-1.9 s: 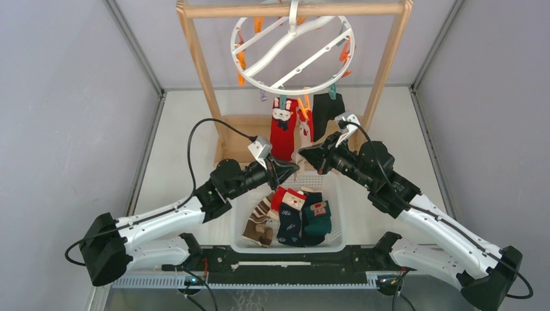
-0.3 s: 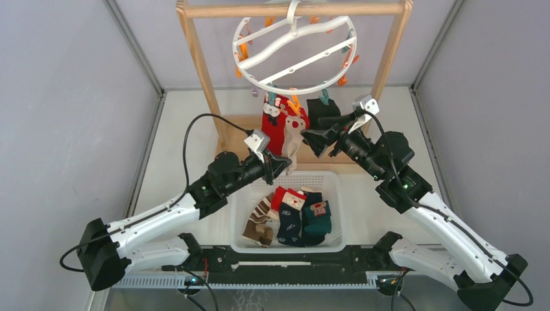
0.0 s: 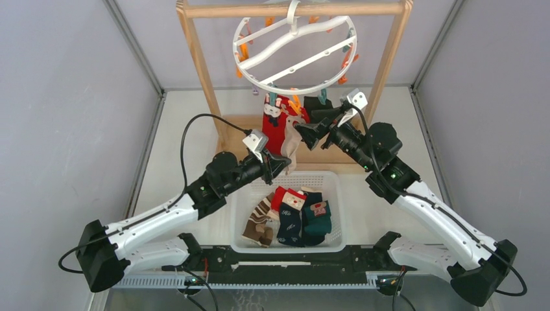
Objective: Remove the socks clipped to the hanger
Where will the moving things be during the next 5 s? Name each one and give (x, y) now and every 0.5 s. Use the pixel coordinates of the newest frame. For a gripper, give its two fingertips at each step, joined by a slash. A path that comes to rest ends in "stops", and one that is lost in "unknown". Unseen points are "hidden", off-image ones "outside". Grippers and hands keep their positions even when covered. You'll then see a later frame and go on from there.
beige and red reindeer sock: (293, 135) (292, 135) (291, 135) (291, 135) (290, 135) (290, 135) (286, 147) (281, 160) (278, 163) (274, 167) (271, 176)
red sock with white bear: (274, 124) (274, 123) (273, 123) (273, 123) (274, 123) (275, 123) (279, 123) (280, 125) (284, 129) (295, 132) (306, 123)
black sock: (319, 119) (318, 118) (317, 118) (316, 119) (315, 118) (317, 117) (318, 117) (317, 118) (323, 112) (334, 105) (336, 99)
robot's left gripper: (290, 159)/(290, 159) (287, 157)/(287, 158) (286, 158)/(286, 158) (285, 158)/(285, 158) (283, 157)/(283, 157) (282, 156)/(282, 156) (283, 157)/(283, 157) (282, 157)/(282, 157) (279, 157)/(280, 157) (276, 163)/(276, 163) (272, 173)/(273, 174)
robot's right gripper: (296, 123)/(312, 111) (292, 112)/(308, 101) (289, 109)/(306, 98) (288, 104)/(304, 94) (289, 99)/(302, 92) (291, 98)/(298, 94) (295, 95)/(296, 94) (295, 95)/(296, 95) (291, 102)/(304, 95) (302, 124)/(321, 115) (314, 157)/(333, 150)

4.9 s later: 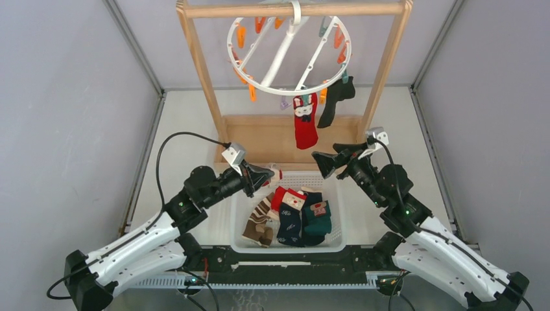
beige and red reindeer sock: (272, 175) (266, 179) (264, 184) (261, 188) stops
robot's left gripper: (273, 171)/(273, 171) (267, 175)/(267, 175) (264, 177)/(265, 177) (259, 183)/(263, 184) (261, 190)/(270, 193) (259, 191)/(281, 198) (256, 185)/(279, 194) (258, 174)/(282, 185) (258, 173)/(281, 184) (255, 173)/(279, 183) (253, 173)/(277, 184)
robot's right gripper: (314, 152)/(333, 145) (306, 178)/(325, 169) (302, 195)/(320, 184) (298, 204)/(317, 191) (300, 208)/(319, 195) (303, 213)/(322, 200) (306, 211)/(326, 199) (315, 186)/(337, 179) (321, 160)/(342, 157) (309, 151)/(324, 144) (302, 141)/(317, 134)

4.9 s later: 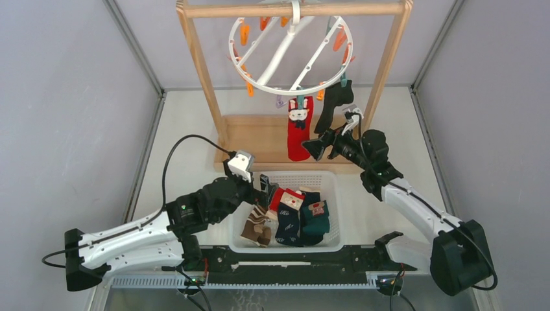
red sock with white bear: (299, 129) (297, 131) (295, 134) (292, 138) (289, 143) (288, 142) (288, 140) (289, 139) stops
black sock: (333, 104) (333, 104) (332, 105) (330, 108) (328, 112) (326, 112) (325, 112) (325, 112) stops
robot's left gripper: (253, 173)/(277, 184) (252, 174)/(276, 185) (251, 173)/(275, 184) (252, 173)/(276, 184) (263, 163)/(287, 176) (272, 161)/(295, 176) (279, 152)/(302, 166) (279, 149)/(301, 163) (286, 152)/(294, 157) (291, 155)/(295, 158) (290, 157)/(293, 161)
robot's right gripper: (303, 142)/(318, 135) (295, 144)/(307, 137) (303, 139)/(303, 138) (302, 143)/(302, 143) (297, 152)/(297, 152) (295, 148)/(295, 148) (291, 149)/(291, 149) (290, 150)/(290, 150) (291, 151)/(291, 151) (291, 151)/(291, 151) (291, 153)/(297, 150)

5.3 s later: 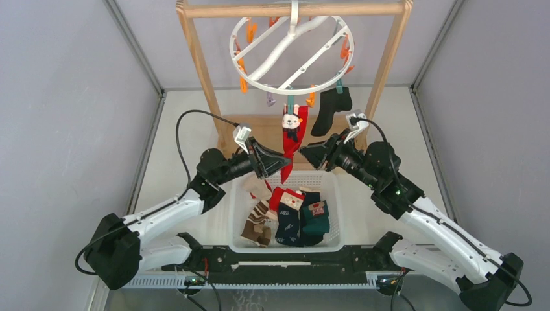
red sock with white bear: (293, 140) (290, 138) (286, 138) (283, 139) (283, 141) (283, 135) (287, 131) (298, 128) (300, 127) (295, 128) (290, 125)
black sock: (332, 108) (332, 110) (331, 110) (329, 111) (329, 110) (334, 107) (338, 106) (339, 104) (340, 103) (341, 101) (331, 109)
robot's left gripper: (289, 156)/(290, 159) (285, 152)/(285, 154) (280, 151)/(279, 153) (277, 153)/(276, 154) (275, 153)/(274, 154) (275, 146)/(273, 147) (266, 135)/(265, 135) (260, 130)/(259, 131) (262, 133)/(261, 133) (264, 137)/(266, 137) (265, 138)/(267, 138)
robot's right gripper: (301, 147)/(309, 144) (305, 130)/(314, 126) (298, 113)/(306, 108) (297, 100)/(307, 95) (303, 96)/(313, 91) (310, 93)/(320, 88) (311, 93)/(321, 88) (311, 94)/(321, 89) (303, 107)/(314, 100) (298, 136)/(310, 129) (293, 134)/(303, 127)

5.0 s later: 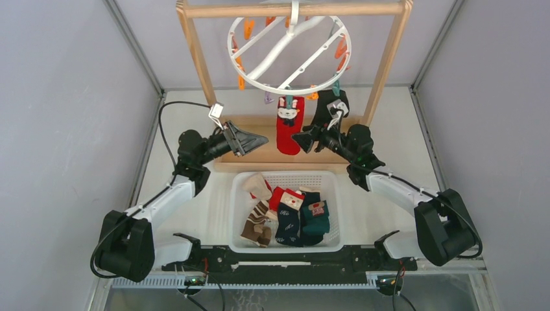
red sock with white bear: (290, 125) (292, 131) (291, 130) (291, 129) (289, 129) (286, 134) (286, 137) (284, 137) (278, 136) (269, 132) (265, 131)
black sock: (330, 109) (336, 108) (334, 109) (333, 109) (332, 108) (333, 106) (333, 107) (330, 112) (326, 114) (325, 115) (322, 117)
robot's left gripper: (265, 138)/(268, 139) (267, 139)/(269, 140) (271, 141)/(276, 143) (271, 148)/(283, 155) (271, 154)/(287, 164) (272, 148)/(285, 157) (281, 155)/(284, 158) (283, 156)/(285, 158) (275, 151)/(277, 153) (265, 147)/(267, 149) (255, 141)/(258, 142)
robot's right gripper: (292, 134)/(303, 127) (285, 141)/(288, 138) (280, 146)/(280, 146) (283, 139)/(283, 139) (279, 133)/(279, 133) (271, 145)/(271, 145) (274, 145)/(277, 144) (298, 126)/(305, 122) (286, 117)/(292, 111) (294, 119)/(302, 113) (334, 125)/(344, 122)

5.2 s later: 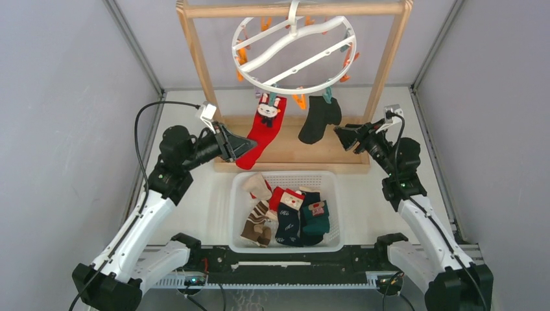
red sock with white bear: (265, 131) (263, 131) (268, 127) (281, 115) (278, 117) (274, 118) (267, 119) (263, 117) (269, 119) (261, 116) (269, 119)
black sock: (320, 118) (317, 118) (309, 121) (306, 128) (303, 132) (302, 135) (302, 137) (298, 138) stops
robot's left gripper: (253, 141)/(256, 142) (251, 141)/(256, 142) (247, 140)/(259, 144) (262, 146)/(274, 157) (279, 147)/(293, 159) (295, 154)/(296, 155) (292, 155)/(293, 156) stops
robot's right gripper: (335, 127)/(345, 125) (324, 121)/(333, 117) (311, 123)/(311, 123) (309, 130)/(309, 130) (305, 134)/(305, 134) (301, 138)/(301, 138) (315, 133)/(322, 125) (310, 118)/(327, 104) (304, 109)/(321, 95) (301, 102)/(318, 87) (302, 99)/(312, 90)

